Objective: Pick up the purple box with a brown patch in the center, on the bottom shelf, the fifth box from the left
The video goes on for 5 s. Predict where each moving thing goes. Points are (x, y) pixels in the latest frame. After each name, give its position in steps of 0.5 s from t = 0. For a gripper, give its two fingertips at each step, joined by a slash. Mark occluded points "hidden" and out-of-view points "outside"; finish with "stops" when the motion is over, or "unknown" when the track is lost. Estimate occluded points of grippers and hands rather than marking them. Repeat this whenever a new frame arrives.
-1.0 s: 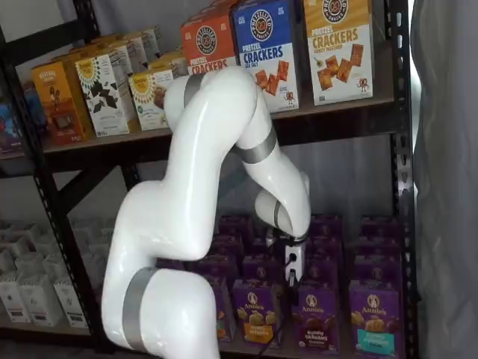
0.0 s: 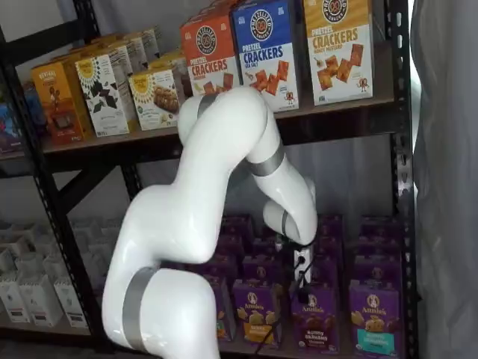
purple Annie's chocolate Bunny Grahams box: (315, 318) (315, 318) (315, 318) (315, 318) (315, 318) (315, 318) (315, 318) (312, 320) (309, 321) (302, 321) (296, 320)
gripper: (303, 300)/(306, 274) (305, 305)/(307, 280) (306, 308)/(308, 283) (307, 307)/(309, 288) (307, 306)/(308, 290) (306, 304)/(307, 291) (306, 304)/(307, 293) (304, 305)/(305, 294) (302, 305)/(303, 294) (295, 305)/(297, 294) (287, 300)/(289, 289)

